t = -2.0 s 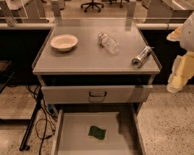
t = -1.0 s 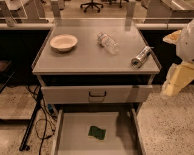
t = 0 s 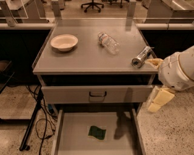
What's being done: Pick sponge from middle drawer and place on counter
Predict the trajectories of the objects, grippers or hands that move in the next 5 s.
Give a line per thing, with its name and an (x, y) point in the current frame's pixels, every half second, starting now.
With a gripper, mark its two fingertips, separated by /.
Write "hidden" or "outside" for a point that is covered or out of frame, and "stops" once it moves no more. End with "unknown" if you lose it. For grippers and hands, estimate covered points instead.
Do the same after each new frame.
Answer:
robot gripper: (145, 61)/(150, 111) (141, 67)/(144, 115) (127, 83)/(127, 126) (118, 97)/(114, 134) (117, 103)/(110, 137) (115, 106)/(108, 141) (111, 117)/(104, 152) (107, 118)/(100, 149) (104, 118)/(96, 146) (103, 120)/(95, 146) (102, 122)/(94, 145)

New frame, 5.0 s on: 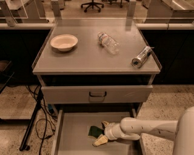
green and yellow sponge: (97, 133) (97, 133) (97, 132) (97, 133) (97, 131) (99, 127) (106, 122) (106, 124) (105, 122) (107, 113) (108, 108)
robot gripper: (102, 122)/(94, 145) (100, 126)/(94, 140) (100, 127)/(95, 139) (100, 127)/(95, 139) (99, 125)/(95, 138) (101, 121)/(98, 135) (107, 115)/(105, 131) (107, 116)/(105, 132) (106, 114)/(104, 130) (107, 104)/(105, 122) (108, 99)/(106, 118)

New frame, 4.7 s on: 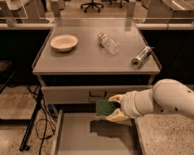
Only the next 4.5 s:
green and yellow sponge: (108, 109) (108, 107) (109, 95) (109, 84) (108, 78) (104, 69) (102, 66) stops
robot gripper: (108, 100)/(106, 119) (108, 98)/(106, 117) (109, 86)/(108, 106) (110, 74)/(109, 95) (109, 67)/(109, 88) (106, 59)/(106, 76) (103, 56)/(105, 73) (102, 57)/(105, 72) stops

